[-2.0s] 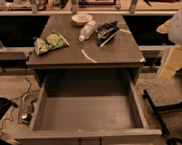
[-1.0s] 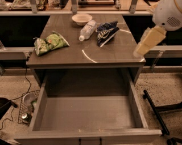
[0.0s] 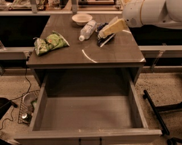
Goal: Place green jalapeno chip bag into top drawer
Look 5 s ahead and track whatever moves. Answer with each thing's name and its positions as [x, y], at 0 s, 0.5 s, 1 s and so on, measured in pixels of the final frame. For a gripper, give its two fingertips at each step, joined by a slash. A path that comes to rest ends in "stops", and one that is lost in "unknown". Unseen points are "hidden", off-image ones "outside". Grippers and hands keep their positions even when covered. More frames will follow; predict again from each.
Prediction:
robot gripper with yellow fingers: [100, 35]/[119, 1] [93, 37]/[109, 6] [85, 40]/[98, 11] [77, 42]/[88, 15] [68, 45]/[78, 19] [63, 47]/[71, 22] [59, 51]/[69, 24] [57, 50]/[68, 23] [55, 49]/[66, 24] [54, 49]/[64, 25] [52, 50]/[62, 27]

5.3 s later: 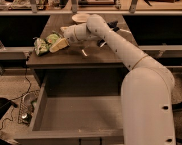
green jalapeno chip bag: [50, 43] [47, 44] [44, 46] [42, 47] [41, 46] [42, 46] [45, 43] [50, 39] [56, 43] [63, 55] [74, 71]
robot gripper with yellow fingers: [51, 50]/[61, 28] [48, 50]/[56, 32] [46, 50]/[52, 35] [45, 49]/[49, 38] [44, 49]/[48, 38] [45, 49]/[49, 38] [48, 45]/[52, 35] [53, 41]/[57, 30] [59, 46]/[64, 32] [66, 57]/[72, 44] [76, 74]/[82, 61]

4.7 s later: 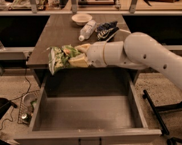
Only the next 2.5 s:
green jalapeno chip bag: [66, 59] [76, 75] [83, 88] [88, 92] stops
robot gripper with yellow fingers: [69, 61]/[75, 48] [78, 78]/[85, 66] [86, 92]/[93, 81] [90, 96]/[97, 86] stops

